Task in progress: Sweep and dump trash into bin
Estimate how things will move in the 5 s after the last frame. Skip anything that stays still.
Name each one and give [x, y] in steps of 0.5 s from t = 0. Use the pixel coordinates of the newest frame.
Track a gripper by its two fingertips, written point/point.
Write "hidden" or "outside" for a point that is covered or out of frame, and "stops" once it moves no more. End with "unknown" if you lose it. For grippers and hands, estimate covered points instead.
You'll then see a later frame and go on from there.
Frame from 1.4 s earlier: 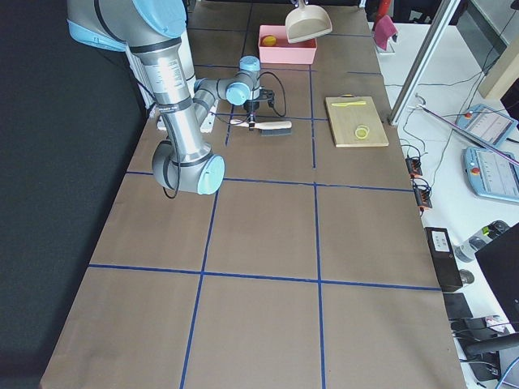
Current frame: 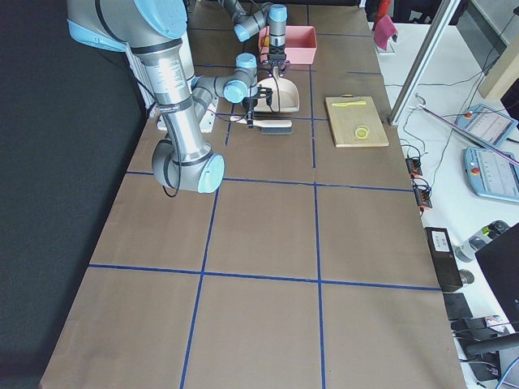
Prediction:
beige hand brush with dark bristles: [267, 126] [266, 126] [265, 126] [265, 126] [265, 126] [265, 126] [265, 126] [265, 126] [267, 125] [270, 130] [276, 143]
robot's left gripper: [277, 84]/[271, 84] [277, 88]/[271, 88] [279, 90]/[271, 90] [286, 81]/[269, 83] [290, 60]/[273, 63] [303, 37]/[287, 42] [310, 5]/[298, 14] outside outside/[283, 0] stops
robot's right gripper: [251, 125]/[251, 128] [250, 125]/[250, 129] [249, 125]/[249, 129] [249, 126]/[249, 130] [249, 126]/[249, 130] [249, 127]/[249, 130] [249, 127]/[249, 130] [249, 126]/[249, 130] [249, 125]/[249, 129] [256, 125]/[256, 129] [260, 138]/[260, 142]

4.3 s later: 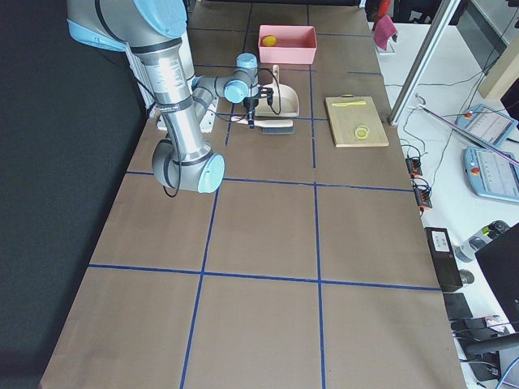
beige hand brush with dark bristles: [268, 125] [274, 138] [276, 159] [269, 194] [262, 229] [259, 239] stops
robot's right gripper: [253, 125]/[253, 129] [260, 130]/[260, 134] [259, 158]/[260, 163] [248, 196]/[248, 201] [240, 231]/[240, 236] [239, 235]/[238, 241] [240, 235]/[239, 245] [246, 227]/[245, 249] [247, 235]/[247, 261] [242, 247]/[242, 275] [255, 251]/[255, 280]

